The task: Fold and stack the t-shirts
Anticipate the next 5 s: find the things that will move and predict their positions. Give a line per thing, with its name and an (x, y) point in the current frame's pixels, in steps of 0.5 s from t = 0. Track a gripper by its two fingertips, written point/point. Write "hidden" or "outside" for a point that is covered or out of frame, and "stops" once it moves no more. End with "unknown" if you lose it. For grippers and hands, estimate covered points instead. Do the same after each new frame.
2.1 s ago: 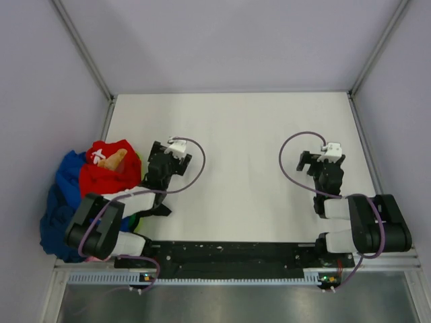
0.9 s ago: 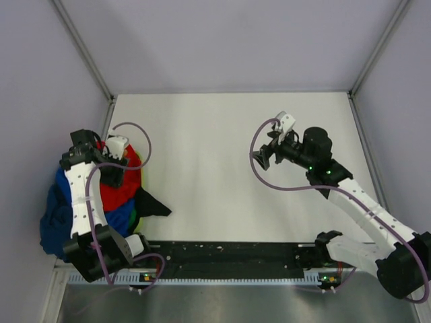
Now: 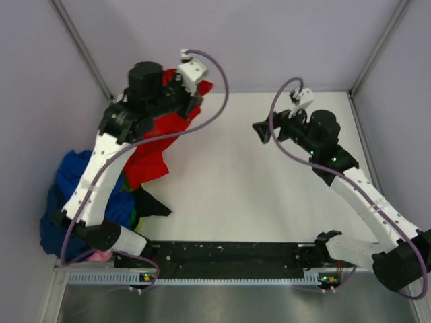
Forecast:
red t-shirt with teddy bear print: (160, 127) (200, 150) (205, 153) (238, 153) (255, 159) (255, 159) (249, 158) (237, 153) (238, 152) (238, 150) (237, 144)
robot's left gripper: (202, 98)/(202, 98) (228, 144)/(235, 165) (151, 157)/(168, 172) (164, 159)/(177, 174) (206, 186)/(207, 205) (193, 160)/(201, 176) (187, 149)/(187, 149) (158, 129)/(172, 141) (177, 190)/(179, 209) (180, 203)/(179, 217) (175, 159)/(175, 159)
robot's right gripper: (254, 124)/(276, 115) (279, 137)/(301, 139) (244, 176)/(256, 171) (304, 155)/(305, 155) (306, 149)/(325, 154) (258, 181)/(275, 179) (241, 197)/(242, 197) (226, 181)/(239, 174) (286, 163)/(305, 165) (296, 169)/(301, 170) (304, 150)/(304, 150)

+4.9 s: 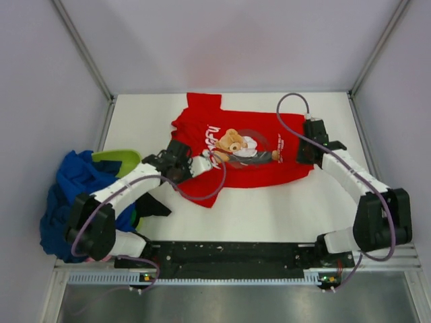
red t-shirt with teddy bear print: (238, 149) (236, 128) (230, 162) (233, 143) (239, 129) (240, 134) (240, 136) (240, 136) (232, 136) (227, 148) (240, 73)
robot's left gripper: (179, 179)/(179, 179) (140, 105)/(140, 105) (125, 103)/(125, 103) (131, 33)/(131, 33) (157, 100)/(157, 100) (168, 163)/(168, 163) (169, 167)/(169, 167) (166, 164)/(166, 164) (149, 156)/(149, 156) (152, 139)/(152, 139) (120, 27)/(120, 27)
robot's right gripper: (302, 159)/(302, 159) (320, 113)/(320, 113) (313, 119)/(313, 119) (315, 40)/(315, 40) (299, 115)/(301, 115) (295, 159)/(312, 161) (298, 186)/(311, 192) (305, 183)/(306, 183) (320, 163)/(320, 163) (309, 143)/(309, 143) (348, 37)/(348, 37)

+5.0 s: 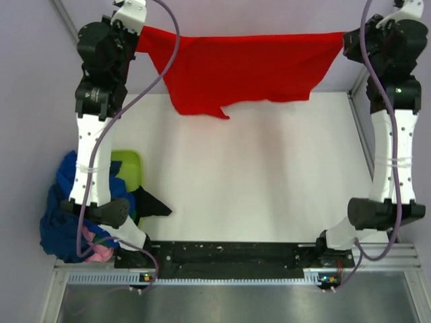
red t-shirt with teddy bear print: (240, 69) (244, 122) (242, 164) (241, 159) (244, 155) stops
robot's left gripper: (122, 27)/(122, 27) (152, 132)/(152, 132) (165, 198)/(165, 198) (176, 162)/(176, 162) (182, 142)/(182, 142) (185, 143)/(185, 143) (187, 137)/(187, 137) (177, 124)/(185, 133) (164, 170)/(172, 177) (168, 176)/(174, 181) (170, 178)/(170, 178)
robot's right gripper: (345, 35)/(345, 35) (328, 147)/(328, 147) (315, 185)/(315, 185) (324, 181)/(324, 181) (326, 182)/(327, 182) (327, 182)/(327, 182) (327, 184)/(327, 184) (324, 167)/(336, 175) (321, 181)/(337, 196) (320, 197)/(328, 207) (329, 201)/(329, 201)

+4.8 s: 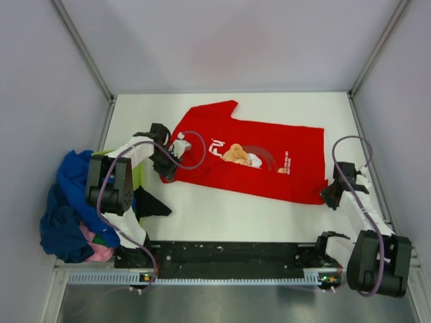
robot's left gripper: (170, 179)/(171, 180) (168, 172)/(168, 172) (164, 176)/(169, 179) (162, 170)/(169, 174) (168, 180)/(168, 180) (169, 192)/(169, 192) (169, 192)/(169, 192) (169, 193)/(169, 193) (169, 193)/(169, 193) (169, 194)/(169, 194) (165, 193)/(169, 197)
robot's right gripper: (326, 200)/(326, 201) (335, 197)/(335, 197) (333, 193)/(344, 205) (307, 153)/(323, 161) (221, 169)/(230, 156) (201, 181)/(202, 172) (209, 181)/(209, 178) (213, 162)/(213, 161) (227, 153)/(228, 153) (230, 151)/(230, 151) (247, 144)/(253, 143)

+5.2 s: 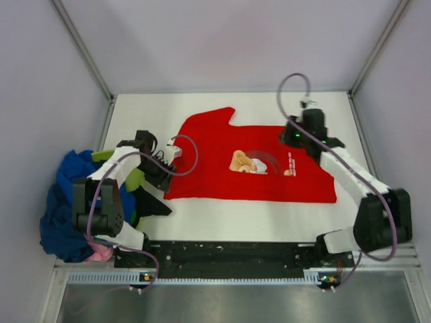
red t-shirt with teddy bear print: (246, 159) (246, 159) (246, 159) (252, 167) (255, 178) stops
robot's left gripper: (163, 188)/(169, 192) (173, 192)/(178, 202) (175, 191)/(175, 193) (180, 203)/(180, 203) (180, 210)/(182, 218) (184, 140)/(192, 147) (185, 131)/(196, 135) (190, 133)/(199, 135) (190, 126)/(200, 128) (202, 134)/(206, 135) (202, 132)/(202, 132)
robot's right gripper: (279, 137)/(285, 139) (320, 183)/(331, 201) (327, 197)/(331, 204) (337, 203)/(337, 203) (342, 201)/(345, 219) (326, 141)/(341, 158) (320, 134)/(335, 142) (317, 141)/(329, 146) (317, 135)/(329, 139) (317, 137)/(325, 140) (322, 146)/(322, 146)

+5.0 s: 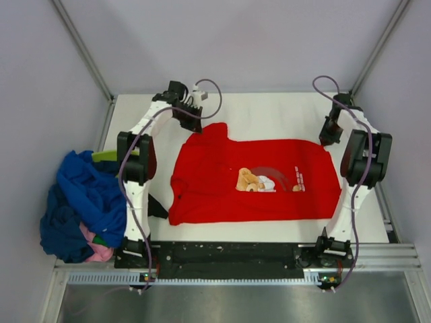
red t-shirt with teddy bear print: (255, 179) (256, 188) (256, 193) stops
robot's left gripper: (202, 133)/(202, 133) (199, 162)/(199, 162) (193, 178)/(193, 178) (188, 184)/(191, 190) (179, 161)/(185, 165) (178, 164)/(184, 167) (177, 164)/(184, 167) (178, 166)/(184, 169) (195, 174)/(201, 182) (215, 188)/(217, 195) (200, 208)/(201, 213)
robot's right gripper: (322, 145)/(322, 145) (327, 167)/(327, 167) (335, 178)/(335, 178) (330, 173)/(350, 181) (247, 142)/(263, 141) (213, 157)/(220, 155) (214, 169)/(215, 169) (217, 205)/(218, 204) (225, 212)/(228, 209) (251, 180)/(251, 180) (271, 182)/(271, 182)

